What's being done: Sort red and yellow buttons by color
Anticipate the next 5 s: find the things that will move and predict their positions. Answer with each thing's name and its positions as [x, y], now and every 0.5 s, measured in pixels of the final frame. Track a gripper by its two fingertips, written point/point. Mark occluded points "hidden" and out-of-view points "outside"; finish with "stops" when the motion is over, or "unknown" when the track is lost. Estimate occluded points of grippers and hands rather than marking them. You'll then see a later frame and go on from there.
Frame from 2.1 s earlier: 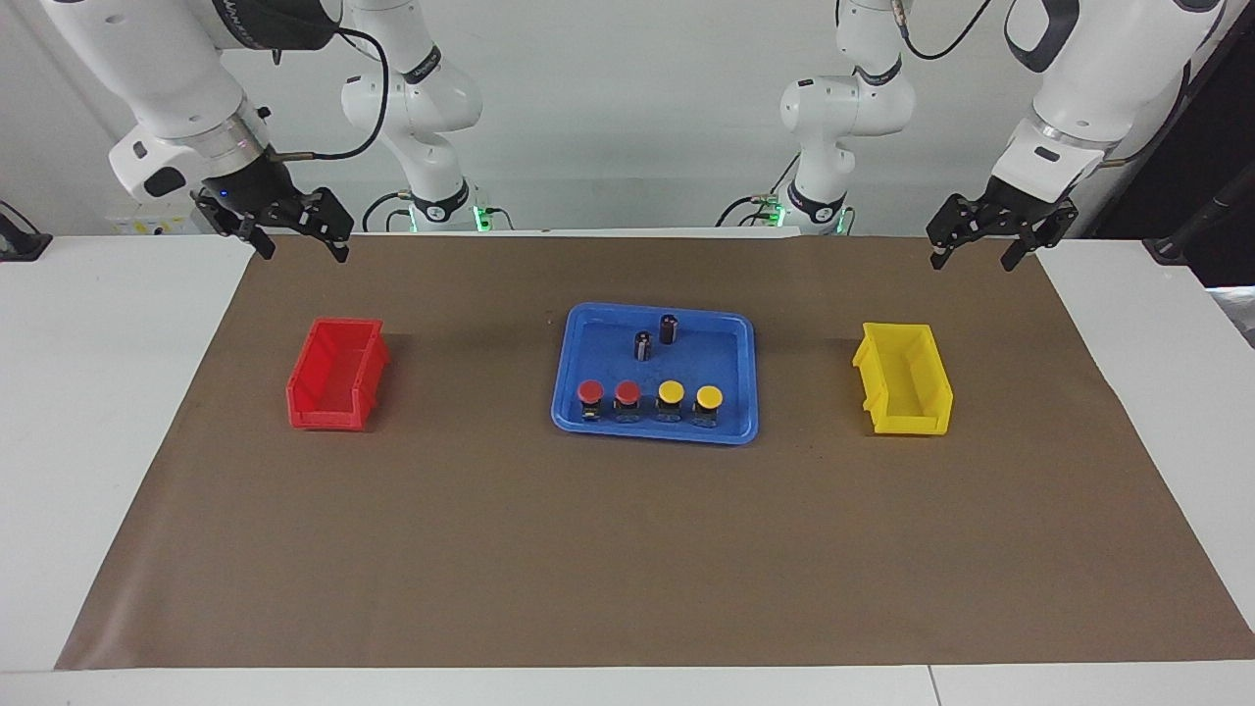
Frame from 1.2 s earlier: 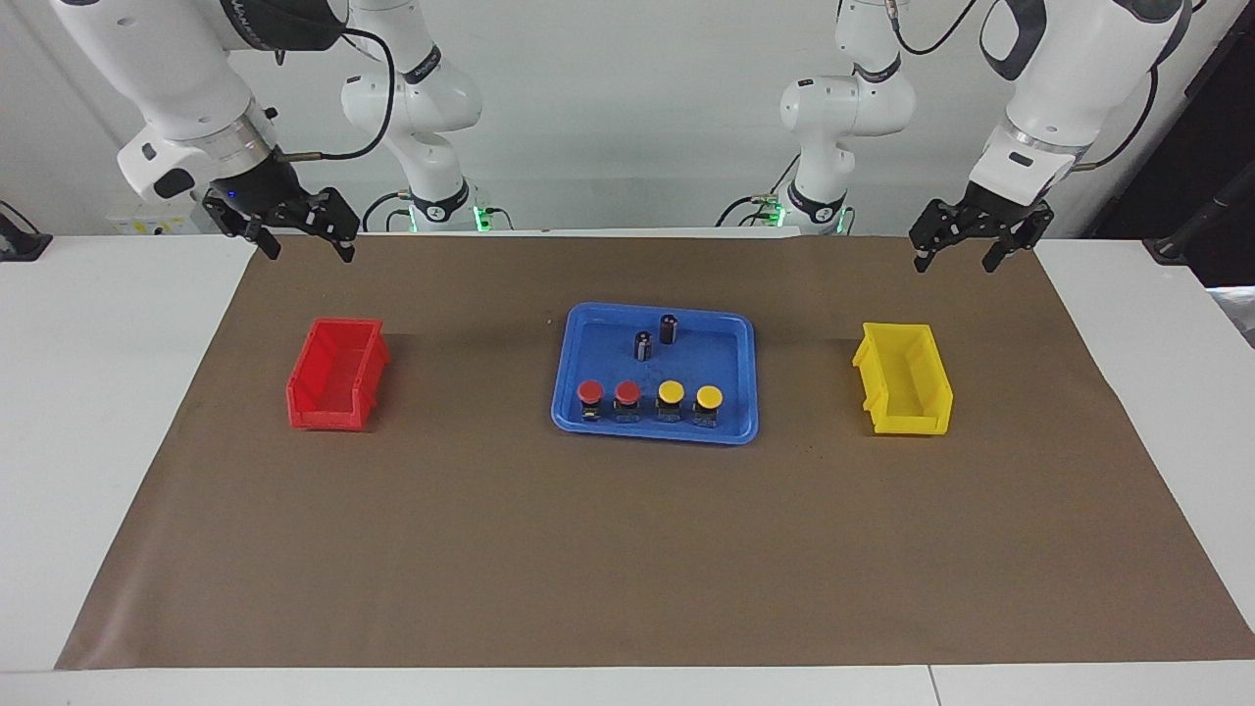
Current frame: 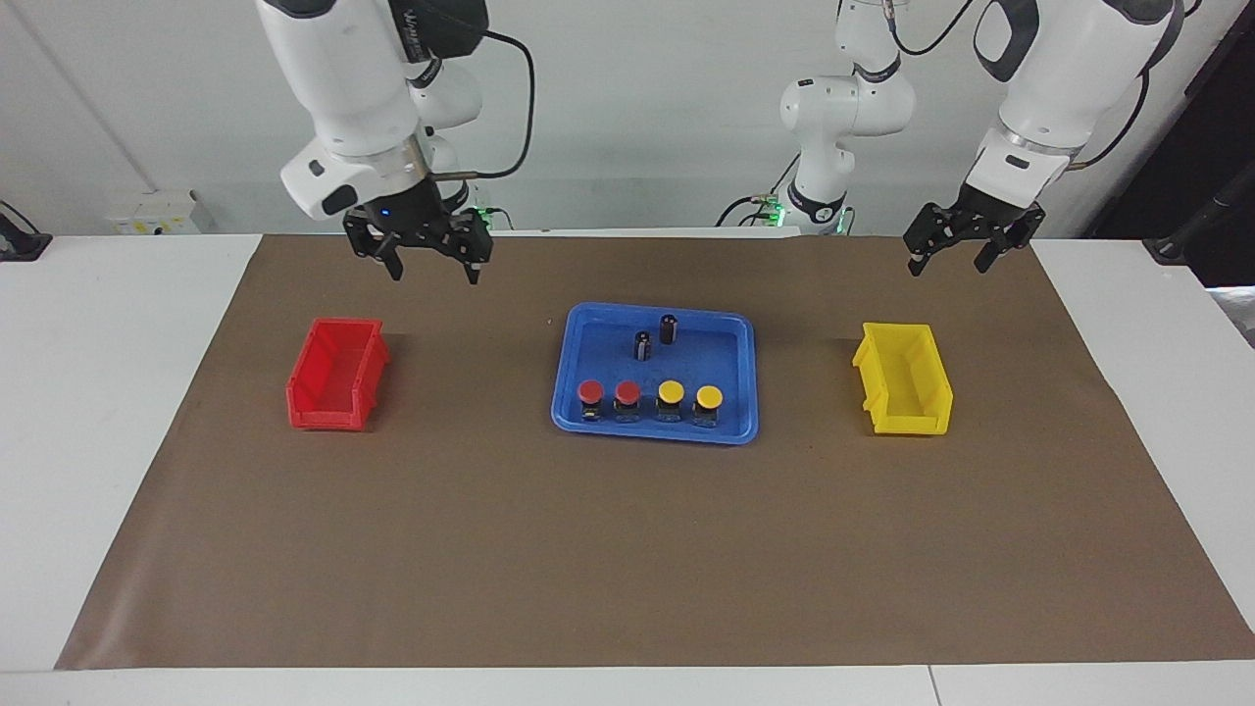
red button: [590, 400] [590, 400] [590, 400] [590, 400] [590, 400] [590, 400] [590, 399] [573, 389] [407, 340] [324, 348] [325, 368]
robot's left gripper: [919, 271]/[980, 267] [928, 274]/[990, 270] [927, 274]/[988, 270] [930, 276]/[992, 272] [929, 278]/[991, 274] [926, 278]/[987, 274] [929, 278]/[990, 274] [924, 278]/[985, 274] [771, 359]/[829, 352] [694, 411]/[748, 402] [688, 402]/[739, 394]
robot's right gripper: [402, 276]/[472, 280] [506, 344]/[574, 349] [544, 383]/[599, 385] [564, 391]/[608, 391] [569, 401]/[608, 401] [569, 403]/[605, 403] [575, 403]/[602, 403] [569, 393]/[592, 393] [388, 336]/[415, 335] [297, 342]/[321, 342] [311, 366]/[333, 366]

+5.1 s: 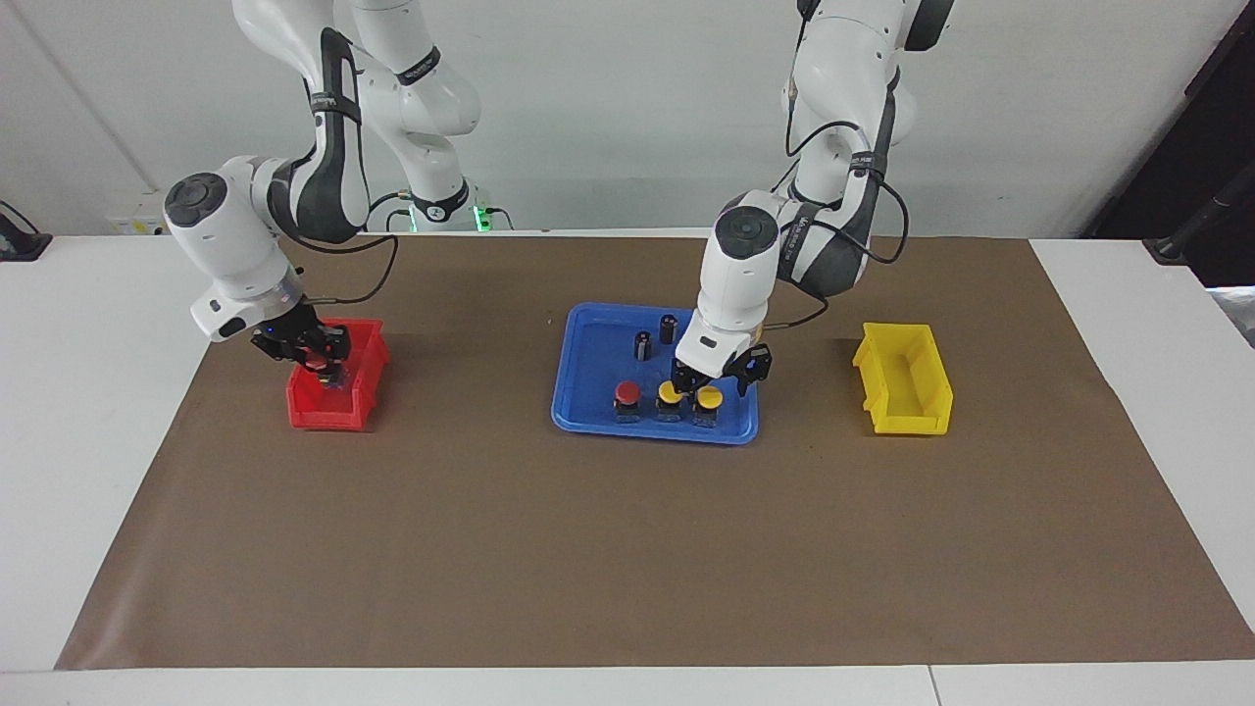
yellow button: [708, 404] [711, 405] [730, 379] [830, 356] [922, 357] [911, 359] [900, 358] stops
robot's left gripper: [689, 402]/[739, 393] [701, 403]/[729, 398] [706, 396]/[730, 391] [797, 340]/[824, 334] [953, 356]/[980, 352] [901, 349]/[926, 345] [892, 352]/[915, 348] [893, 354]/[916, 350] [890, 355]/[923, 349] [896, 355]/[935, 349] [838, 349]/[892, 336]
robot's right gripper: [312, 368]/[334, 369] [316, 371]/[338, 371] [320, 370]/[349, 369] [309, 365]/[348, 364] [312, 340]/[358, 340] [460, 356]/[506, 360] [566, 380]/[610, 383] [611, 411]/[652, 414] [606, 412]/[645, 415] [607, 408]/[644, 411] [617, 405]/[643, 406]

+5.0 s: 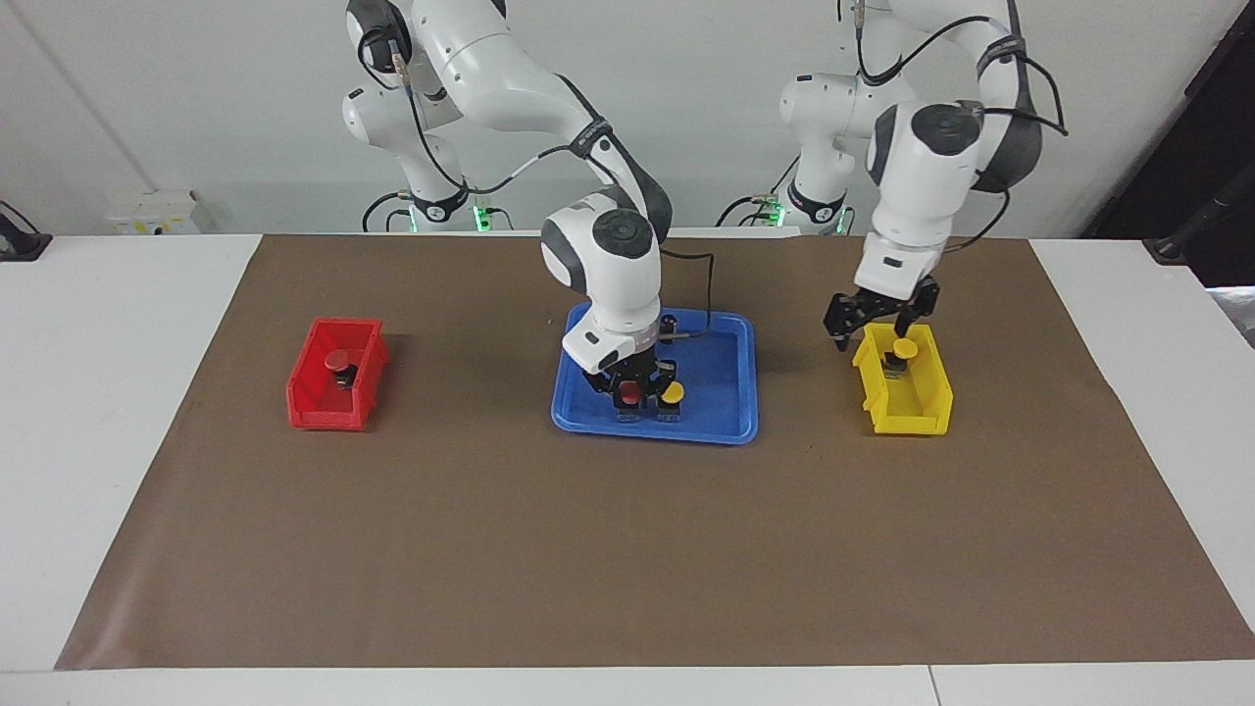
red button: [627, 400] [574, 400] [404, 377] [326, 380] [325, 388] [324, 387] [328, 389] [335, 390] stops
yellow button: [671, 400] [671, 400] [671, 400] [671, 400] [671, 399] [687, 387] [799, 359] [922, 384] [923, 391] [918, 394] [911, 396]
robot's left gripper: [838, 349]/[892, 336] [749, 372]/[803, 364] [646, 389]/[699, 385] [642, 401]/[684, 397] [652, 406]/[685, 402] [664, 396]/[685, 393] [794, 350]/[817, 345] [939, 384]/[962, 382] [916, 392]/[938, 390] [909, 394]/[930, 393] [901, 397]/[922, 396]
robot's right gripper: [617, 405]/[643, 406] [571, 404]/[596, 406] [382, 376]/[410, 375] [308, 384]/[334, 382] [311, 387]/[336, 384] [309, 386]/[334, 384] [314, 390]/[338, 388] [316, 390]/[344, 387] [304, 386]/[346, 381] [282, 370]/[332, 364] [265, 325]/[328, 321]

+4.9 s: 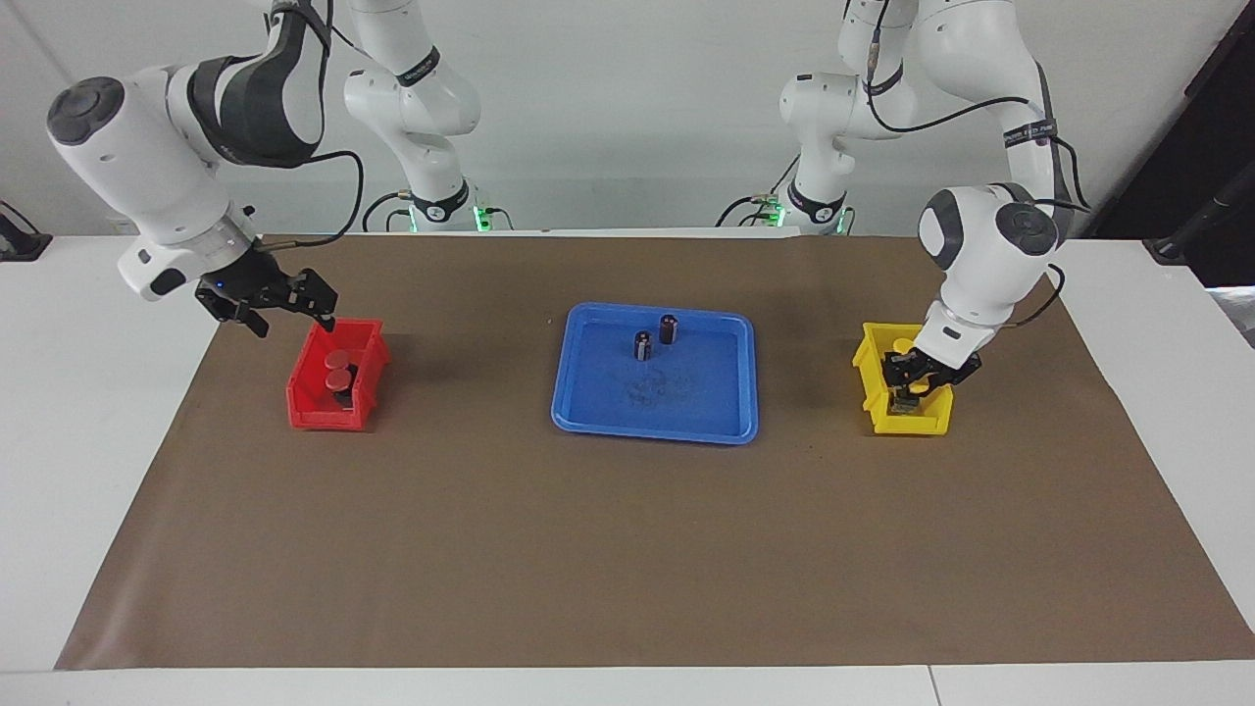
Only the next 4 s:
robot's left gripper: [901, 396]/[922, 395] [913, 397]/[933, 396] [904, 401]/[925, 400] [899, 401]/[920, 400] [899, 401]/[920, 401] [897, 400]/[930, 399] [930, 351]/[972, 351] [940, 309]/[1001, 309] [952, 275]/[1014, 274]
robot's right gripper: [266, 331]/[328, 327] [259, 282]/[324, 278] [238, 257]/[304, 256] [226, 246]/[294, 245] [232, 245]/[301, 243] stops

